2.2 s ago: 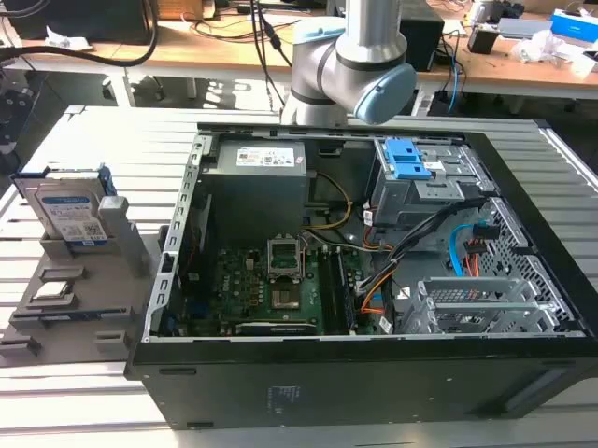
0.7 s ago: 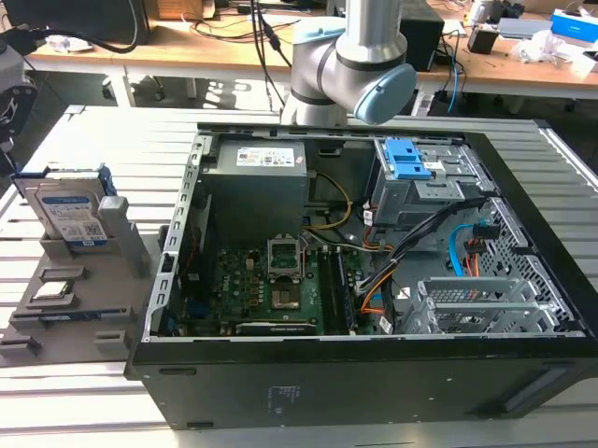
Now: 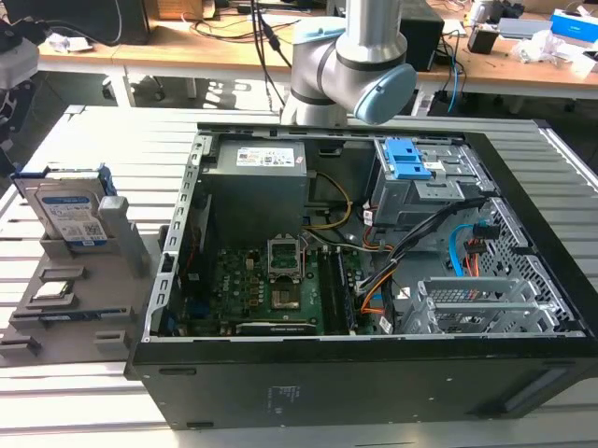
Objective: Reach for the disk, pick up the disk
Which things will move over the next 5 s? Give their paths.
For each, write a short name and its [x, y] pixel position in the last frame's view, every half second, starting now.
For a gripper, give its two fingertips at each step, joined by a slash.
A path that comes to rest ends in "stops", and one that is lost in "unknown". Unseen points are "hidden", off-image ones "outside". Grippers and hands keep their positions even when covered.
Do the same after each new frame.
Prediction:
gripper: [2, 158]/[1, 159] [1, 159]/[0, 159] [0, 159]/outside outside outside outside outside outside outside outside [5, 154]/outside

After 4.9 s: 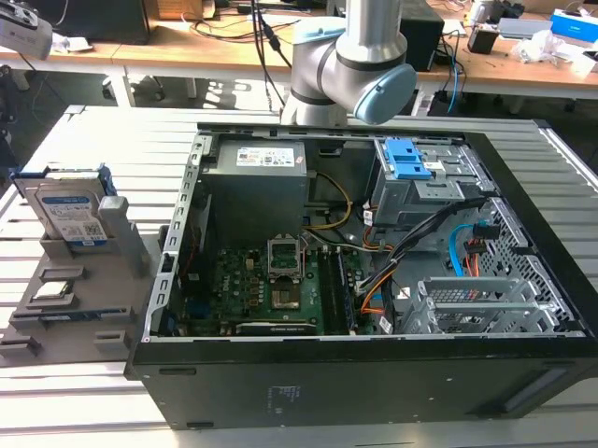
gripper: [2, 157]/outside [8, 150]/outside [10, 146]/outside [15, 140]/outside [22, 131]/outside [25, 134]/[1, 160] [30, 142]/[7, 167] [35, 149]/[13, 175] [39, 155]/[18, 181] [44, 163]/[24, 189] [47, 167]/[27, 193]

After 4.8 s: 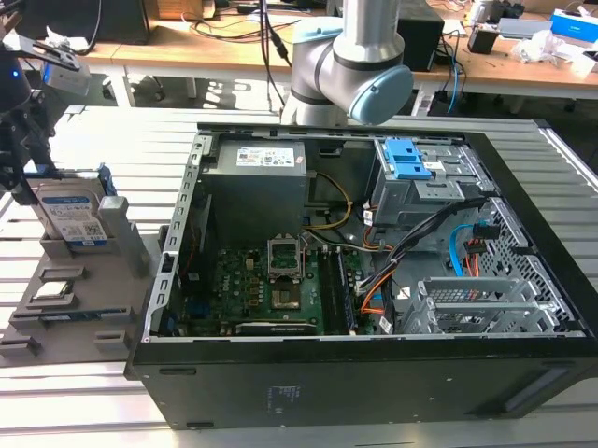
gripper: [46, 166]/[26, 192] [48, 169]/[29, 195] [51, 173]/[32, 199] [53, 176]/[35, 202] [56, 180]/[37, 205] [57, 182]/[39, 208] [59, 183]/[41, 209] [62, 177]/[45, 202] [58, 172]/[43, 196] [55, 176]/[39, 201] [54, 177]/[39, 202]

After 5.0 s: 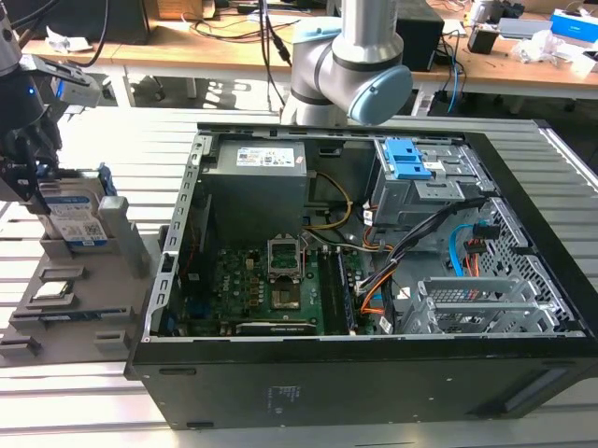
hard disk in blue caddy: [71, 210] [71, 210] [71, 211] [70, 212] [70, 212] [70, 211] [70, 211] [70, 211] [69, 207] [67, 202] [64, 196]
gripper: [54, 177]/[39, 202] [54, 177]/[39, 202] [52, 183]/[43, 198] [52, 184]/[43, 198] [51, 184]/[43, 198] [51, 184]/[43, 198] [51, 184]/[43, 198] [51, 184]/[43, 198] [50, 181]/[41, 195] [46, 175]/[37, 189] [42, 167]/[33, 181]

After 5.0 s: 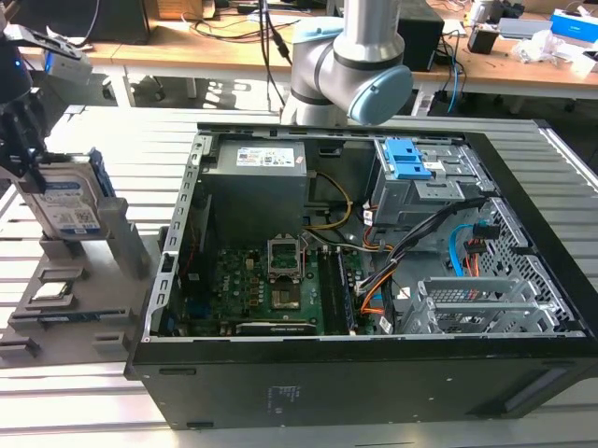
hard disk in blue caddy: [64, 196] [62, 191] [60, 185] [57, 178] [53, 169] [50, 160] [47, 153] [45, 147] [42, 140] [37, 130] [33, 120]
gripper: [42, 167]/[33, 181] [39, 160]/[29, 174] [35, 154]/[25, 168] [31, 147]/[21, 160] [26, 137]/[16, 151] [20, 125]/[8, 138] [16, 117]/[4, 131] [11, 109]/outside [7, 100]/outside [1, 91]/outside outside

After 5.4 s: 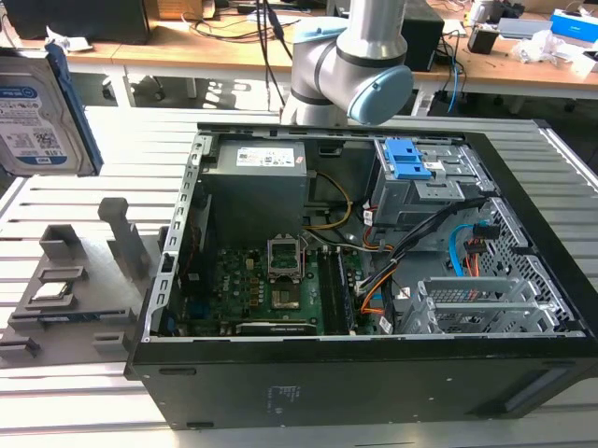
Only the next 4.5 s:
hard disk in blue caddy: [29, 112] [24, 99] [18, 85] [13, 73] [11, 67] [11, 63] [16, 63] [35, 63] [54, 64] [72, 64]
gripper: outside outside outside outside outside outside outside outside [14, 18]/outside [36, 18]/[23, 29]

